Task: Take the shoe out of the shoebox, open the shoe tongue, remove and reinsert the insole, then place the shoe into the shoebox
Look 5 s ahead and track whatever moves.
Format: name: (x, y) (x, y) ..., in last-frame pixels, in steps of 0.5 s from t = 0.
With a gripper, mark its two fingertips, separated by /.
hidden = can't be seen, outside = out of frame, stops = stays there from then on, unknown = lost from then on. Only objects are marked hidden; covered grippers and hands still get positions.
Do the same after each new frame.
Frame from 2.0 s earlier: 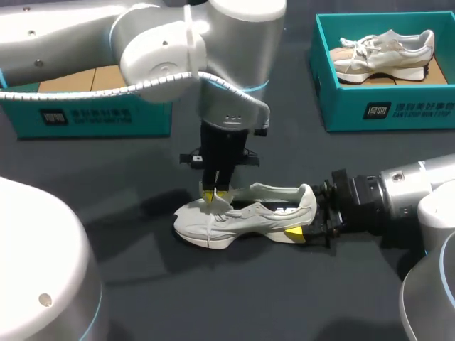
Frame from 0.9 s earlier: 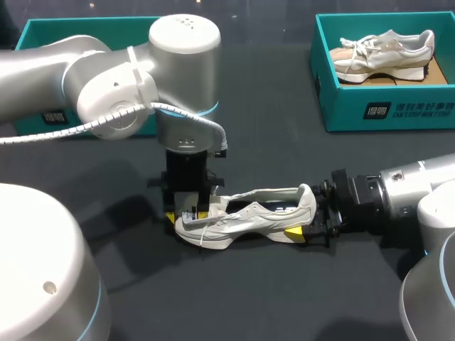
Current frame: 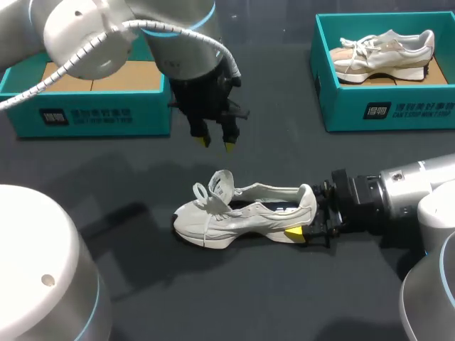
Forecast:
robot's left gripper: (208, 147)/(229, 150) (249, 138)/(249, 138) (262, 157)/(262, 157) (261, 172)/(261, 172) (267, 198)/(267, 198) (273, 200)/(273, 200) (276, 210)/(276, 210) (263, 222)/(263, 222) (258, 218)/(258, 229) (258, 215)/(258, 228) (259, 217)/(259, 219)

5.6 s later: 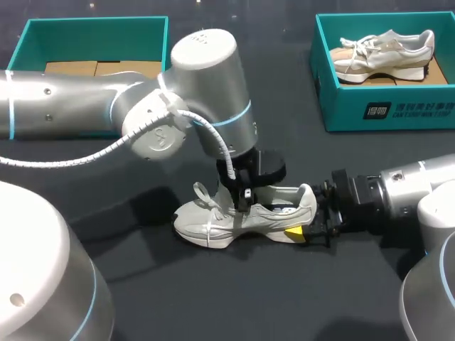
blue and black insole: (247, 215) (246, 210) (246, 208) (246, 207) (246, 208) (246, 208) (246, 207) (247, 201) (253, 194) (265, 189) (275, 189)
robot's left gripper: (255, 219)/(255, 220) (256, 208)/(256, 209) (250, 202)/(250, 203) (254, 195)/(254, 196) (266, 194)/(267, 204) (273, 194)/(275, 209) (271, 198)/(272, 200) (264, 189)/(265, 191) (271, 180)/(272, 182) (282, 178)/(283, 180) (296, 182)/(301, 193)

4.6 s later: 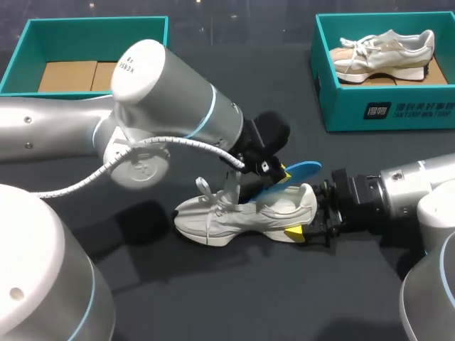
blue and black insole: (267, 189) (275, 189) (276, 191) (284, 183) (298, 170) (310, 151) (311, 139) (295, 129) (277, 122) (254, 127) (247, 136)
robot's left gripper: (285, 178)/(286, 179) (295, 182)/(301, 196) (288, 185)/(292, 194) (297, 180)/(298, 182) (320, 162)/(321, 164) (327, 149)/(328, 151) (333, 125)/(333, 126) (309, 117)/(309, 119) (289, 102)/(289, 103) (261, 109)/(261, 111) (254, 119)/(254, 120)

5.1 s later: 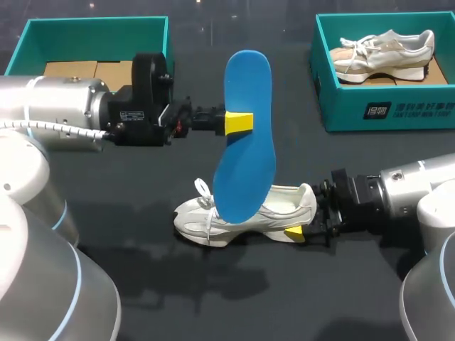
white sneaker: (246, 215) (247, 213) (249, 212) (249, 212) (249, 212) (249, 212) (249, 212) (249, 212) (249, 212) (249, 211) (251, 203)
robot's right gripper: (285, 233)/(283, 205) (291, 239)/(289, 210) (319, 237)/(317, 207) (320, 221)/(323, 192) (317, 221)/(324, 191) (303, 215)/(314, 184) (289, 199)/(299, 167) (271, 200)/(280, 170) (265, 206)/(274, 178) (264, 203)/(267, 192) (264, 195)/(264, 193)

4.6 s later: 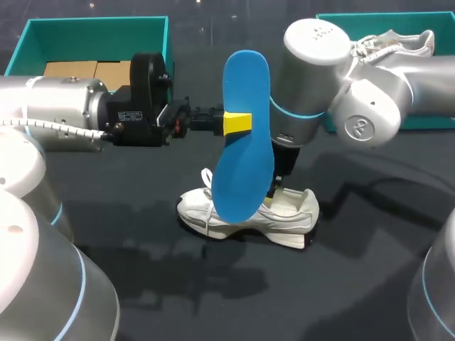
white sneaker: (249, 211) (252, 201) (255, 193) (257, 197) (253, 200) stops
robot's right gripper: (264, 202)/(266, 195) (264, 192)/(265, 190) (272, 189)/(273, 188) (271, 191)/(273, 190) (269, 196)/(271, 195) (265, 195)/(266, 195) (267, 202)/(268, 202) (259, 202)/(275, 203) (268, 182)/(300, 190) (283, 162)/(308, 176) (302, 150)/(320, 168)

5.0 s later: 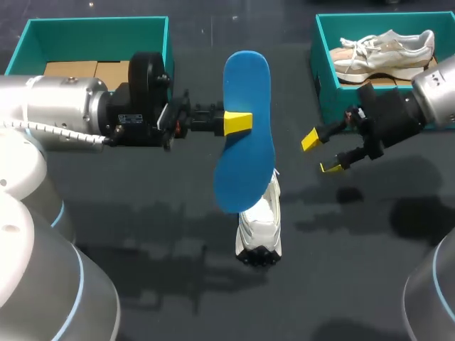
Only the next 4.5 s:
blue and black insole: (245, 134) (242, 116) (240, 106) (248, 114) (252, 120) (259, 124) (267, 126) (272, 126) (273, 128) (275, 130)
robot's left gripper: (252, 119)/(252, 120) (246, 106)/(246, 109) (248, 104)/(248, 107) (250, 118)/(250, 121) (254, 128)/(254, 130) (264, 132)/(264, 134) (274, 137)/(274, 139) (280, 138)/(279, 140) (283, 139)/(282, 141) (279, 129)/(276, 142)
robot's right gripper: (302, 150)/(320, 168) (310, 129)/(320, 152) (311, 124)/(319, 149) (313, 110)/(316, 141) (311, 97)/(312, 129) (305, 92)/(305, 124) (287, 95)/(288, 123) (275, 105)/(275, 119) (274, 113)/(274, 116) (274, 116)/(273, 117)

